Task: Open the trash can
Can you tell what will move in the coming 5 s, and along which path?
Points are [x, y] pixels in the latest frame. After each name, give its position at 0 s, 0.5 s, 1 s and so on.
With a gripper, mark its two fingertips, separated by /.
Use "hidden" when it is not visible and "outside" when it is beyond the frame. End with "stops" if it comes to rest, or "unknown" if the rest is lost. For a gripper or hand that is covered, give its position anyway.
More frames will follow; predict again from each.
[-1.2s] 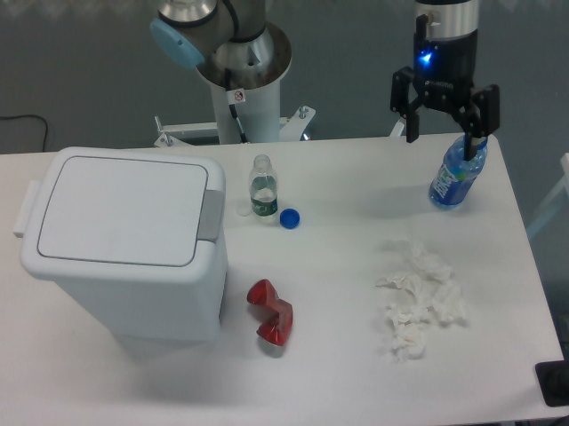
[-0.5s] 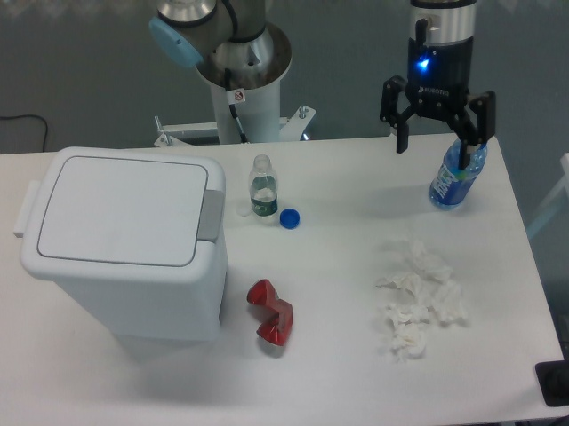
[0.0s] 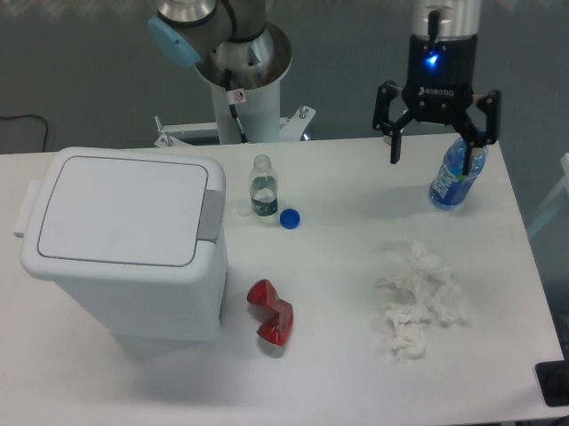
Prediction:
white trash can lid: [122, 210] [122, 210] [122, 210] [122, 210] [122, 210] [122, 210] [122, 210] [122, 210] [122, 210] [83, 191] [38, 169]
gripper: [463, 172]/[399, 161] [466, 175]/[393, 170] [424, 200]/[351, 195] [361, 226]/[290, 213] [305, 239]/[239, 221] [279, 241]/[214, 221] [273, 243]/[210, 222] [272, 244]/[210, 223] [273, 246]/[211, 225] [273, 246]/[211, 225] [282, 240]/[218, 220]

